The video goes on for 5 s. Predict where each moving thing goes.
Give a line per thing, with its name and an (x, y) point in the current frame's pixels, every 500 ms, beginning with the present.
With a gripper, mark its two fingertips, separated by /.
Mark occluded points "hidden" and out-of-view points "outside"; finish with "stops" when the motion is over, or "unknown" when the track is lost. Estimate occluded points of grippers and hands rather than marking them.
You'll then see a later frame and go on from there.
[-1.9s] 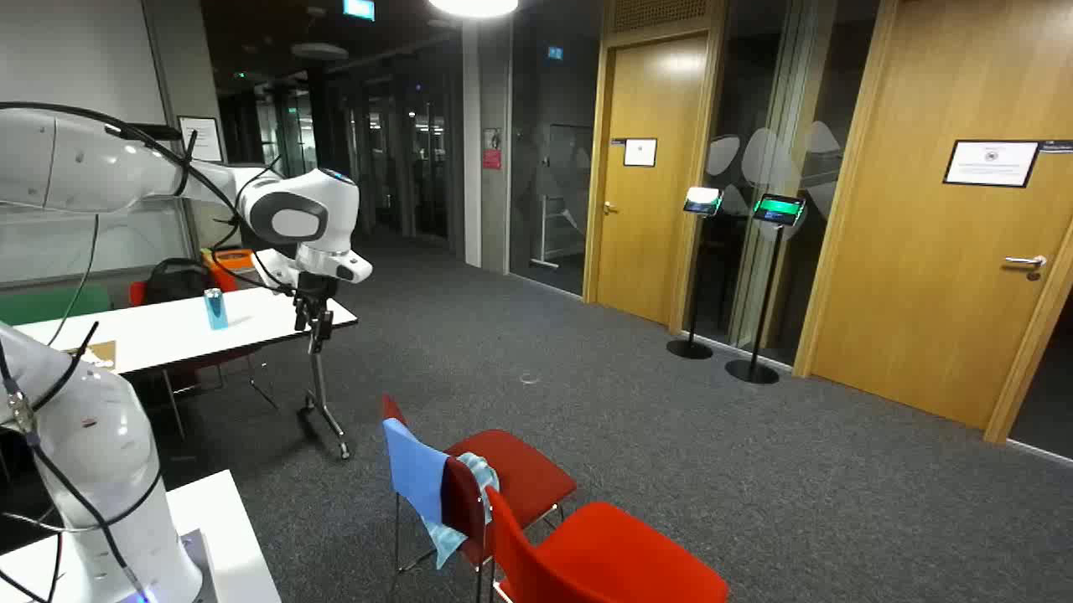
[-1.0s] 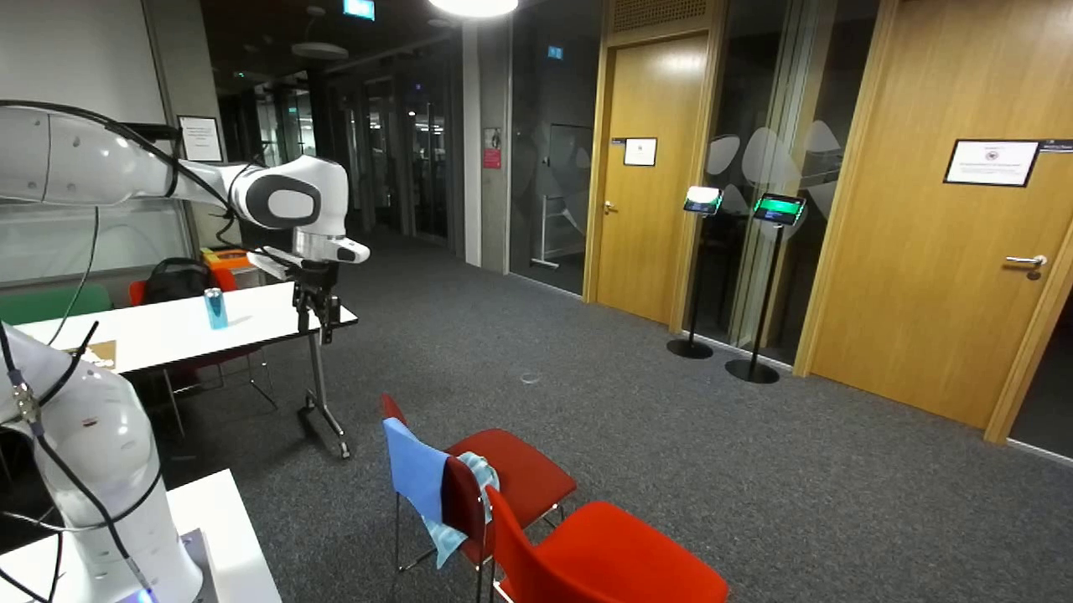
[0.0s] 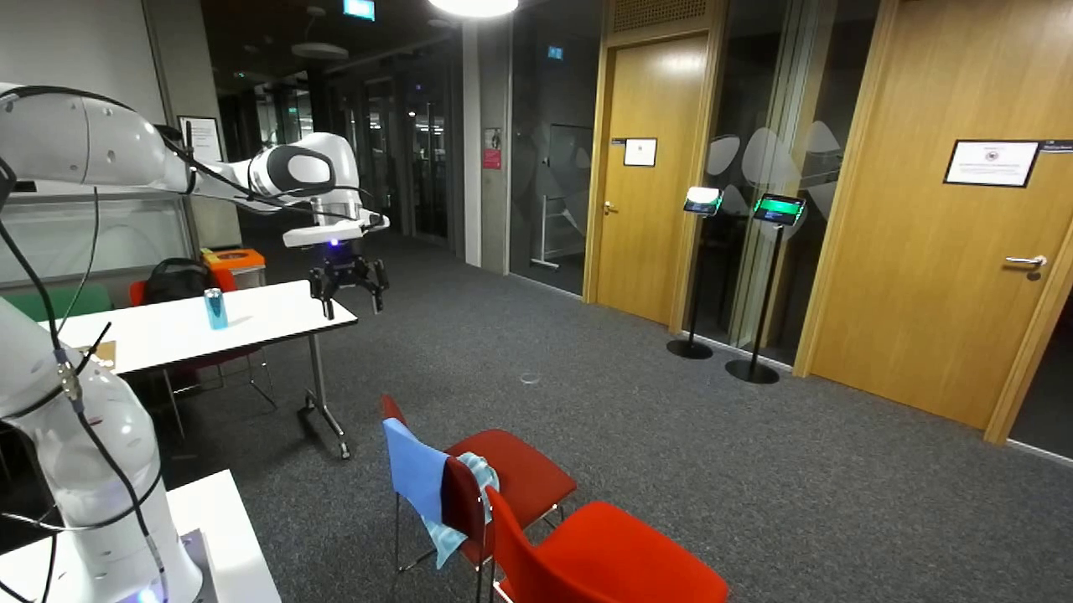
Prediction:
gripper: (378, 314)/(335, 320) (380, 313)/(337, 320) (401, 306)/(360, 318) (420, 334)/(385, 341) (429, 361)/(397, 361) (426, 361)/(396, 361) (420, 379)/(393, 382) (409, 400)/(379, 405) (400, 423)/(367, 426) (415, 431)/(380, 432) (411, 429)/(377, 430)

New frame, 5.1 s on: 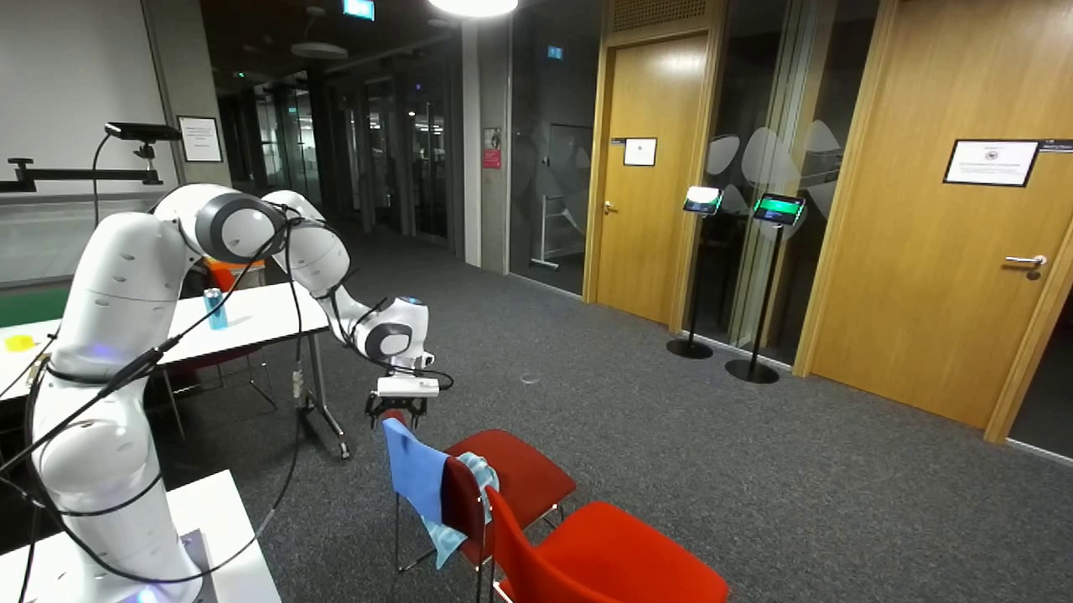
blue cloth: (414, 467) (414, 467) (415, 468) (415, 468) (416, 469) (414, 468) (414, 465) (416, 462) (421, 459) (428, 467) (440, 483)
gripper: (412, 428)/(378, 429) (420, 424)/(387, 428) (422, 434)/(390, 439) (422, 438)/(391, 443) (423, 434)/(395, 439) (421, 434)/(398, 439) (412, 437)/(405, 438) (411, 429)/(411, 429) (414, 422)/(413, 422) (421, 431)/(421, 431) (430, 451)/(429, 451)

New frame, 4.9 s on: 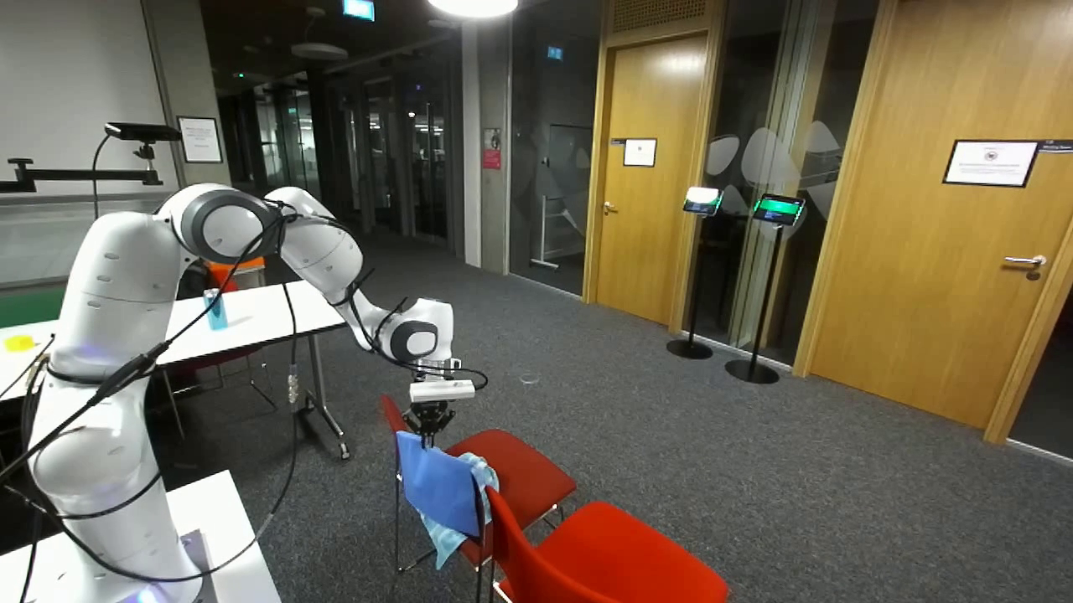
blue cloth: (439, 482) (446, 490) (448, 494) (448, 495) (449, 497) (449, 501) (449, 501) (449, 496) (449, 496) (450, 504) (457, 515)
gripper: (429, 449)/(429, 449) (435, 459)/(434, 459) (434, 467)/(434, 467) (432, 466)/(431, 466) (432, 468)/(431, 468) (429, 469)/(428, 469) (427, 469)/(426, 468) (429, 461)/(428, 461) (429, 458)/(428, 458) (430, 467)/(429, 467) (439, 479)/(439, 479)

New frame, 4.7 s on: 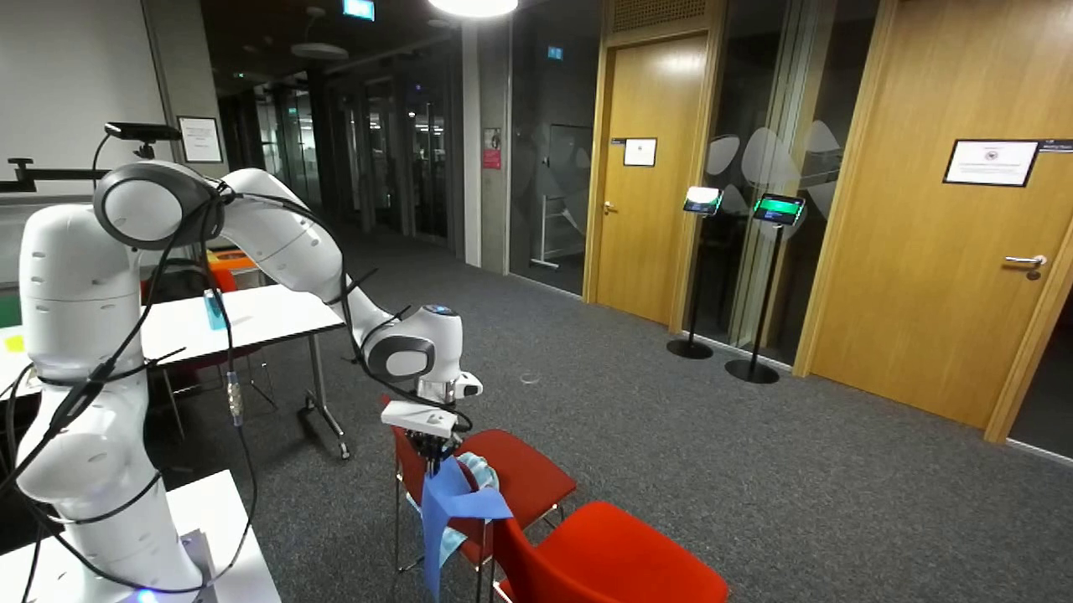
blue cloth: (453, 511) (461, 519) (470, 525) (481, 526) (492, 527) (504, 528) (507, 529) (512, 533) stops
gripper: (434, 475)/(434, 474) (444, 482)/(444, 482) (455, 486)/(455, 486) (460, 487)/(460, 487) (468, 488)/(468, 488) (483, 481)/(483, 481) (489, 476)/(489, 476) (501, 481)/(500, 481) (505, 490)/(505, 489) (508, 495)/(507, 495) (497, 489)/(497, 489)

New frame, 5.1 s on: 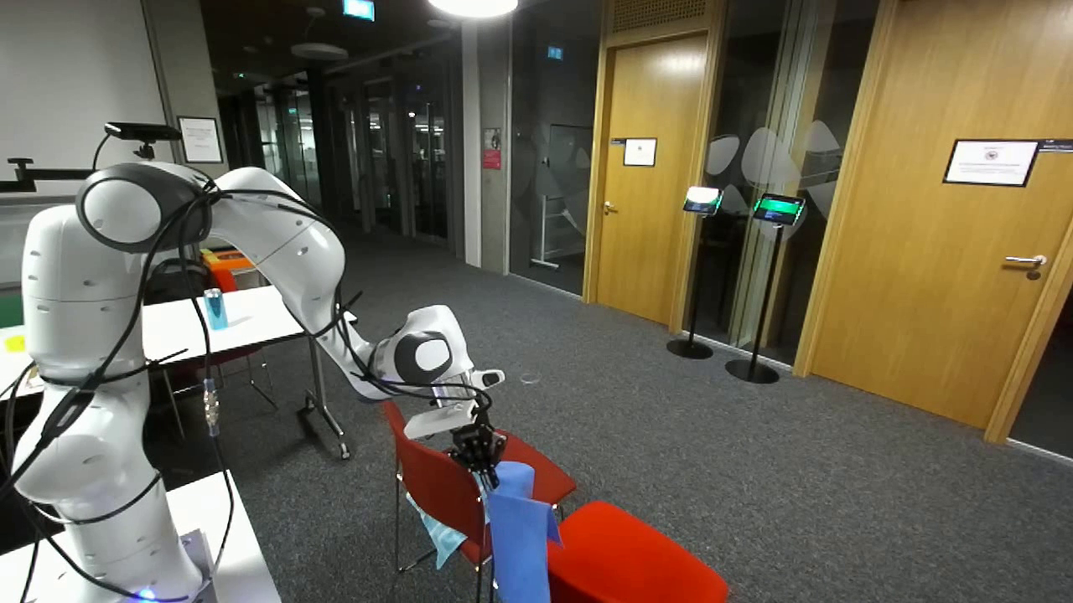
gripper: (496, 489)/(495, 489) (491, 489)/(490, 489) (497, 490)/(496, 490) (530, 479)/(529, 479) (526, 479)/(526, 479) (517, 481)/(516, 481) (512, 498)/(511, 498) (504, 504)/(504, 504) (504, 501)/(504, 501) (512, 501)/(500, 503) (524, 497)/(490, 502)

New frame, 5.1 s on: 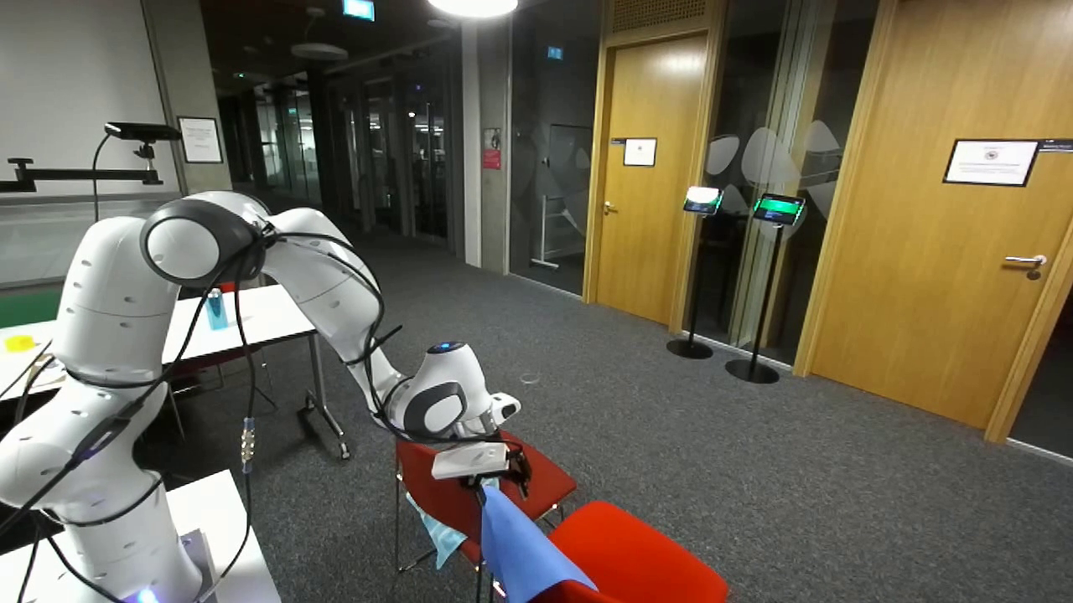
gripper: (525, 496)/(488, 502) (525, 496)/(488, 501) (524, 494)/(483, 501) (505, 510)/(466, 510) (495, 514)/(461, 510) (498, 525)/(463, 520) (497, 524)/(463, 519) (491, 523)/(459, 515) (475, 557)/(455, 529) outside/(478, 568) (537, 599)/(516, 554)

